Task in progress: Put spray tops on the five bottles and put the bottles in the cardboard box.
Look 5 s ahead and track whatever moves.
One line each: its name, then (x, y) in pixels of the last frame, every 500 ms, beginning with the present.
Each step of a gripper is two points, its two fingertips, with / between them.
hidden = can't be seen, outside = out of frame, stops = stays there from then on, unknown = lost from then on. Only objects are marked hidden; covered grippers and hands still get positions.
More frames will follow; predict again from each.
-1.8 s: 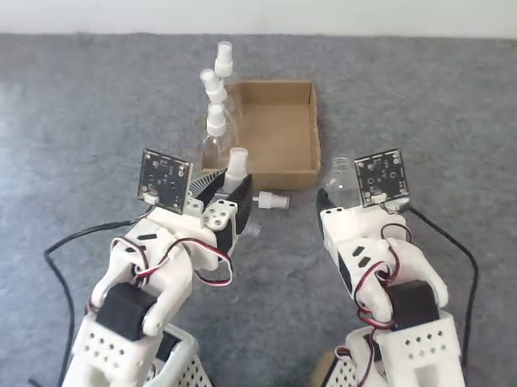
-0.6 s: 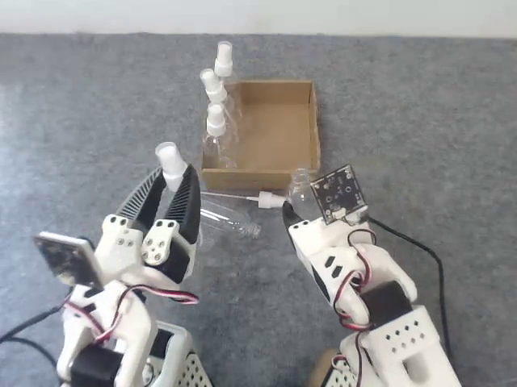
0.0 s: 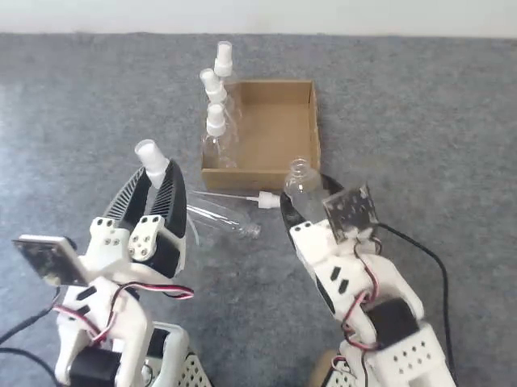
white spray top: (157, 168) (150, 164) (119, 160) (125, 155) (132, 149) (129, 149) (130, 150) (141, 153) (145, 154) stops
clear plastic bottle: (307, 198) (294, 211) (271, 223) (266, 227) (262, 230) (254, 235) (248, 240) (243, 245) stops
left gripper: (147, 165)/(173, 160) (140, 164)/(166, 156) (110, 162)/(133, 150) (115, 158)/(140, 145) (119, 153)/(147, 140) (116, 153)/(145, 140) (117, 155)/(147, 141) (128, 157)/(158, 145) (133, 157)/(163, 146) stops
right gripper: (283, 192)/(320, 173) (267, 208)/(303, 183) (246, 225)/(275, 194) (241, 228)/(270, 197) (236, 232)/(264, 200) (228, 237)/(256, 205) (220, 243)/(248, 211) (215, 249)/(243, 215) stops

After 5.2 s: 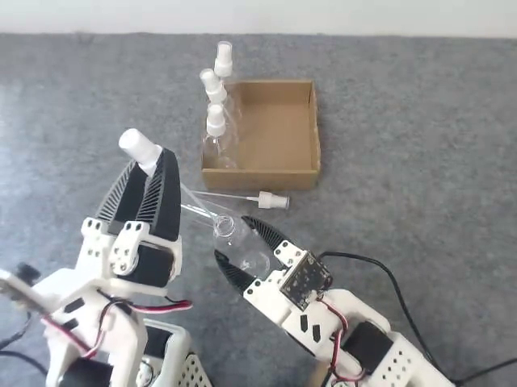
white spray top: (148, 156) (148, 156) (156, 155) (148, 153) (153, 154) (165, 156) (177, 160) (182, 161) (192, 166) (213, 177) (228, 184)
clear plastic bottle: (242, 246) (242, 246) (242, 246) (242, 245) (245, 244) (245, 244) (245, 244) (245, 244) (247, 241) (253, 236) (254, 235)
left gripper: (136, 159)/(166, 148) (136, 159)/(166, 148) (144, 156)/(173, 147) (136, 154)/(164, 144) (141, 155)/(169, 146) (153, 155)/(180, 148) (165, 158)/(192, 153) (171, 159)/(197, 155) (181, 164)/(207, 161) (203, 173)/(228, 174) (218, 179)/(243, 184)
right gripper: (214, 250)/(242, 216) (214, 250)/(242, 216) (214, 250)/(242, 216) (215, 249)/(242, 215) (217, 246)/(246, 213) (217, 246)/(246, 213) (217, 246)/(246, 213) (217, 246)/(246, 213) (219, 244)/(248, 211) (224, 240)/(253, 206) (227, 237)/(255, 204)

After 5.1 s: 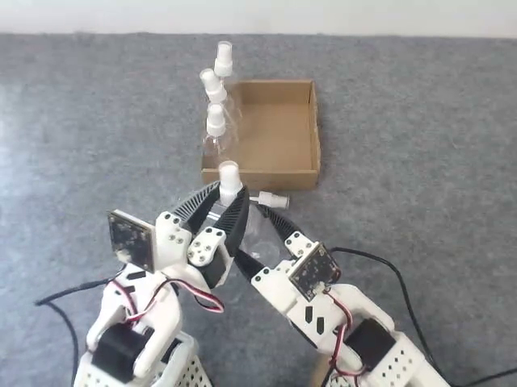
white spray top: (231, 185) (234, 188) (235, 193) (235, 198) (236, 202) (237, 202) (236, 201) (237, 198) (244, 200) (246, 201) (256, 208)
clear plastic bottle: (254, 235) (254, 235) (254, 234) (254, 234) (254, 234) (253, 234) (252, 233) (251, 228) (252, 226) (252, 226) (248, 219)
left gripper: (221, 181)/(246, 185) (225, 183)/(249, 189) (221, 184)/(254, 193) (218, 184)/(260, 198) (208, 182)/(257, 197) (171, 172)/(223, 178) (149, 170)/(201, 168) (159, 169)/(209, 169) (179, 171)/(229, 178) (183, 172)/(233, 180) (196, 176)/(246, 189)
right gripper: (227, 237)/(255, 204) (227, 236)/(255, 203) (227, 236)/(256, 203) (227, 235)/(256, 203) (227, 234)/(257, 203) (227, 233)/(257, 202) (226, 232)/(256, 201) (224, 227)/(255, 196) stops

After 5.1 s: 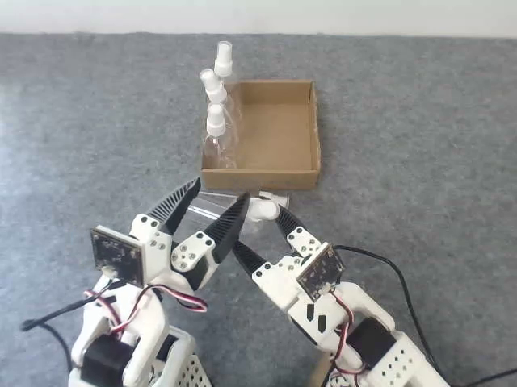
white spray top: (258, 210) (262, 214) (263, 215) (260, 214) (257, 214) (258, 213) (260, 211) (260, 211) (274, 202) (277, 200) (286, 196)
clear plastic bottle: (247, 218) (246, 219) (247, 220) (249, 219) (249, 219) (252, 218) (254, 217) (254, 217) (267, 209) (270, 208) (278, 206)
left gripper: (200, 177)/(249, 192) (203, 178)/(253, 193) (204, 179)/(254, 194) (190, 175)/(239, 186) (155, 174)/(203, 175) (129, 185)/(174, 178) (117, 200)/(159, 189) (127, 214)/(167, 202) (136, 244)/(178, 238) (136, 252)/(155, 247) (135, 252)/(153, 248)
right gripper: (226, 227)/(258, 196) (226, 227)/(256, 196) (226, 228)/(256, 197) (228, 228)/(258, 197) (230, 228)/(260, 198) (232, 227)/(263, 198) (233, 224)/(265, 197) (233, 224)/(265, 197) (248, 214)/(283, 189) (250, 213)/(286, 189) (258, 212)/(296, 191)

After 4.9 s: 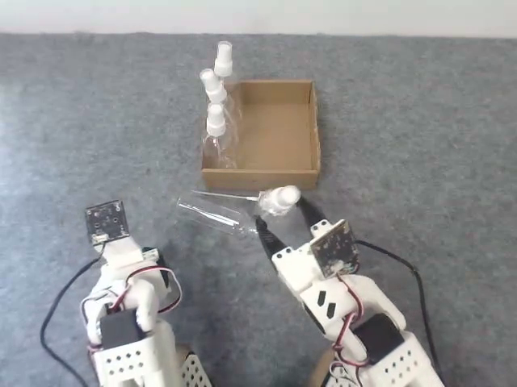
white spray top: (284, 198) (297, 188) (302, 187) (303, 187) (294, 172) (285, 156) (275, 141) (280, 114) (285, 86) (281, 70) (279, 69)
clear plastic bottle: (275, 208) (287, 198) (288, 197) (288, 196) (283, 187) (278, 178) (273, 169) (277, 141) (282, 114) (279, 97) (276, 95)
right gripper: (256, 215)/(292, 193) (266, 201)/(309, 182) (269, 199)/(315, 181) (270, 198)/(316, 180) (263, 187)/(307, 168) (257, 176)/(299, 156) (250, 165)/(290, 144) (257, 140)/(296, 124) (264, 115)/(302, 104) (263, 98)/(298, 90) (261, 94)/(295, 85)

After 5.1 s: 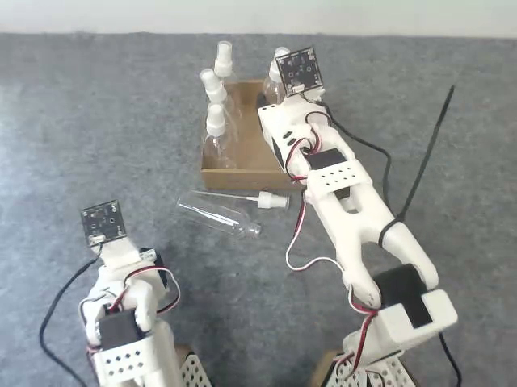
white spray top: (279, 69) (283, 73) (289, 76) (293, 74) (292, 73) (295, 71) stops
clear plastic bottle: (275, 95) (279, 99) (284, 102) (287, 100) (287, 98) (290, 99) stops
right gripper: (260, 93)/(295, 85) (264, 94)/(299, 86) (269, 95)/(304, 87) (273, 93)/(307, 85) (272, 90)/(307, 83) (275, 90)/(316, 83) (277, 90)/(325, 83) (276, 94)/(328, 85) (272, 102)/(327, 92) (278, 109)/(335, 99) (282, 112)/(340, 106)

